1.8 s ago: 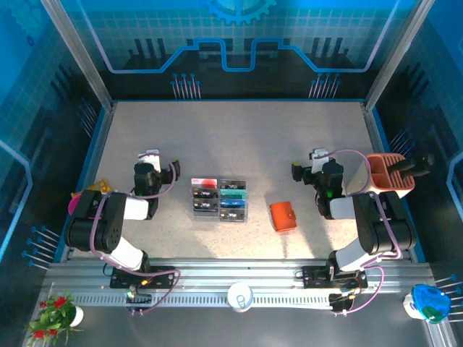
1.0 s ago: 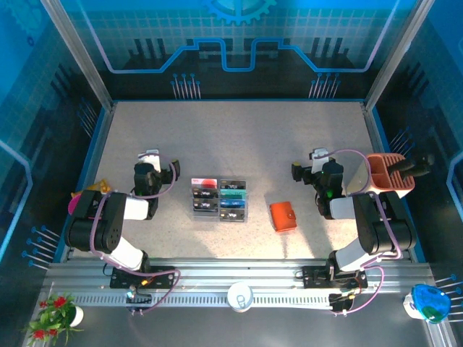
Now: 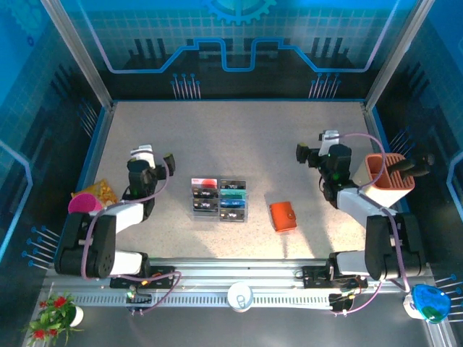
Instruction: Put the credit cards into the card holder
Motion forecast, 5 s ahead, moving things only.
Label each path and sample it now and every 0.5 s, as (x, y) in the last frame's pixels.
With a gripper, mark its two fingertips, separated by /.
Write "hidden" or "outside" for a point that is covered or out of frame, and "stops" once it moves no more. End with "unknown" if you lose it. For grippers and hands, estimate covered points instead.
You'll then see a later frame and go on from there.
clear card stand with credit cards: (219, 200) (219, 200) (219, 200) (219, 200) (219, 200) (219, 200) (219, 200) (218, 194) (220, 184) (220, 180) (220, 179)
robot's left gripper: (141, 158)/(167, 155) (134, 165)/(156, 151) (152, 219)/(173, 204) (157, 233)/(181, 221) (158, 236)/(184, 229) (162, 229)/(188, 222) (165, 228)/(191, 222) (165, 223)/(191, 217) (168, 210)/(193, 205) (171, 202)/(196, 197) (164, 205)/(190, 198)
robot's right gripper: (303, 145)/(328, 144) (268, 156)/(290, 151) (250, 221)/(270, 208) (246, 234)/(265, 217) (247, 233)/(266, 216) (241, 227)/(261, 211) (241, 222)/(261, 207) (243, 215)/(263, 201) (244, 203)/(265, 192) (244, 197)/(266, 186) (240, 163)/(265, 155)

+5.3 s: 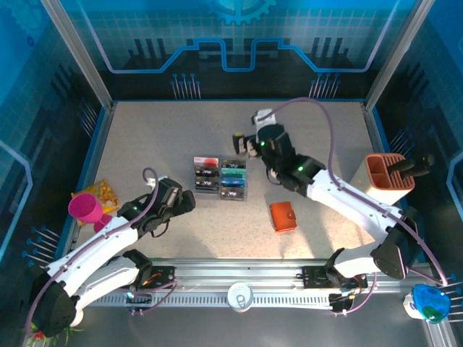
orange card holder wallet: (283, 216) (283, 216) (283, 216) (283, 216) (283, 216) (283, 216) (282, 216) (278, 215) (262, 206) (252, 197) (242, 189)
robot's left gripper: (162, 206)/(188, 198) (166, 207)/(191, 199) (172, 197)/(197, 189) (177, 197)/(201, 189) (186, 194)/(211, 187) (188, 194)/(213, 188) (189, 193)/(214, 187) (191, 193)/(215, 186) (202, 189)/(222, 180) (214, 188)/(229, 177) (221, 186)/(232, 176)
robot's right gripper: (240, 135)/(267, 128) (263, 112)/(288, 115) (271, 162)/(295, 163) (293, 203)/(306, 207) (296, 219)/(305, 223) (292, 218)/(299, 222) (290, 218)/(296, 221) (289, 218)/(289, 219) (271, 204)/(271, 204) (255, 194)/(255, 194) (252, 183)/(252, 183)

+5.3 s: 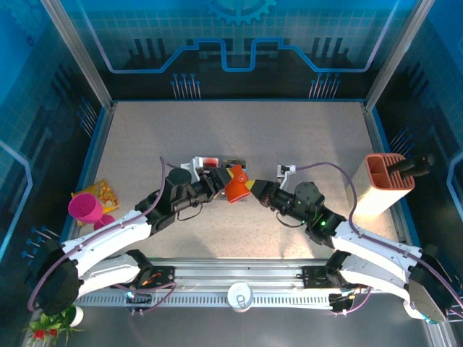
orange card holder wallet: (237, 184) (233, 183) (225, 190) (224, 193) (222, 194) (223, 194) (223, 194) (224, 194) (224, 195) stops
robot's left gripper: (223, 184)/(233, 175) (225, 178)/(228, 174) (219, 181)/(220, 181) (218, 185)/(219, 184) (218, 185)/(219, 185) (218, 185)/(219, 184) (218, 186)/(219, 185) (219, 186)/(220, 186) stops
robot's right gripper: (248, 183)/(248, 184) (245, 184)/(246, 184) (255, 188)/(265, 191) (237, 193)/(251, 191) (228, 193)/(238, 192) (254, 203)/(255, 203) (245, 191)/(254, 191) (227, 193)/(237, 192) (229, 194)/(235, 193) (228, 197)/(229, 197) (244, 208)/(245, 208)

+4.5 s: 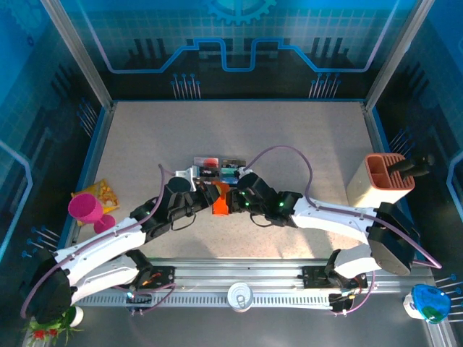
orange card holder wallet: (223, 198) (224, 198) (227, 194) (230, 190) (233, 186) (235, 183) (236, 181) (237, 181) (239, 181) (243, 183) (247, 185)
robot's left gripper: (218, 190)/(219, 189) (219, 189)/(220, 188) (221, 183)/(222, 182) (225, 180)/(226, 179) (226, 178)/(226, 178) (229, 174)/(229, 173) (231, 170)/(231, 169) (231, 171)/(232, 170) (232, 171)/(232, 170) (233, 169)/(233, 169) (228, 181)/(233, 170)
robot's right gripper: (228, 197)/(229, 197) (245, 209)/(246, 209) (254, 201)/(261, 202) (242, 194)/(253, 195) (247, 191)/(254, 193) (249, 187)/(254, 190) (250, 182)/(254, 185) (249, 178)/(251, 181) (250, 179)/(252, 183) (247, 180)/(247, 181) (254, 183)/(254, 183)

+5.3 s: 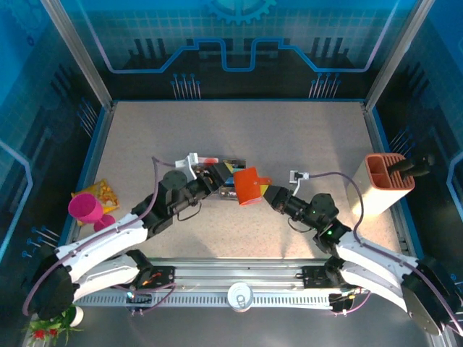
orange card holder wallet: (249, 186) (254, 198) (254, 203) (254, 203) (255, 203) (255, 203) (251, 208) (253, 208) (257, 209) (260, 210) (263, 209)
robot's left gripper: (219, 178)/(231, 168) (230, 176)/(255, 175) (230, 183)/(257, 185) (233, 186)/(260, 189) (231, 186)/(257, 189) (220, 189)/(246, 192) (205, 206)/(231, 210) (196, 200)/(222, 200) (184, 195)/(207, 189) (191, 193)/(213, 187) (200, 187)/(221, 182)
robot's right gripper: (259, 187)/(260, 187) (264, 197)/(264, 197) (261, 201)/(261, 201) (261, 202)/(261, 202) (262, 200)/(262, 200) (264, 202)/(264, 202) (266, 207)/(266, 207) (266, 207)/(266, 207) (268, 207)/(268, 207) (270, 209)/(271, 209) (272, 208)/(273, 208)

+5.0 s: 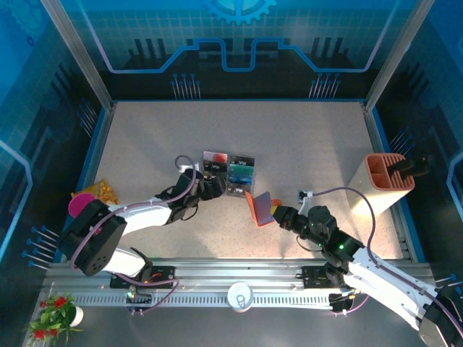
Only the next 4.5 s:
clear card stand with credit cards: (227, 174) (233, 172) (239, 170) stops
orange card holder wallet: (263, 209) (255, 211) (247, 213) (239, 212) (232, 212) stops
robot's left gripper: (200, 187)/(221, 183) (208, 187)/(229, 183) (199, 190)/(222, 188) (203, 203)/(228, 204) (194, 210)/(219, 212) (189, 210)/(215, 212) (192, 207)/(217, 209) (192, 208)/(217, 210) (189, 210)/(214, 213) (205, 192)/(231, 193)
robot's right gripper: (272, 208)/(273, 208) (272, 210)/(272, 210) (258, 211)/(258, 211) (245, 209)/(246, 209) (248, 212)/(248, 212) (256, 208)/(262, 211) (249, 208)/(253, 208) (247, 209)/(249, 209) (251, 213)/(253, 214) (250, 214)/(251, 214)

